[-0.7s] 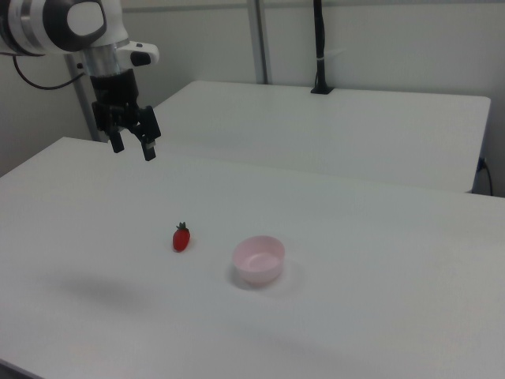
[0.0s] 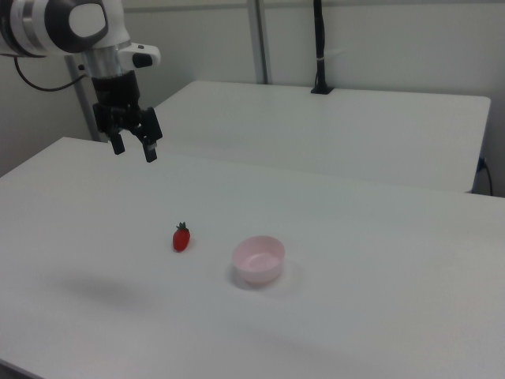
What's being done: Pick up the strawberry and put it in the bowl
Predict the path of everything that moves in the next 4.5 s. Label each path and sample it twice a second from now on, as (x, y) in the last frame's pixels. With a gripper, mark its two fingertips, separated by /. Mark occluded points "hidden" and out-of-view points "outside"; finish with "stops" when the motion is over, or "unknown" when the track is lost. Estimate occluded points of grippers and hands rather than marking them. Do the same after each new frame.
red strawberry: (181, 238) (181, 238) (181, 238) (183, 234) (188, 223) (192, 212) (220, 222) (257, 241) (269, 253) (271, 260)
gripper: (152, 160)/(123, 154) (166, 170)/(133, 166) (188, 201)/(156, 197) (195, 226)/(165, 224) (187, 243)/(169, 241) (196, 224)/(183, 223) (239, 219)/(224, 217) (276, 248)/(259, 245) (278, 237)/(246, 231) (223, 180)/(192, 175)

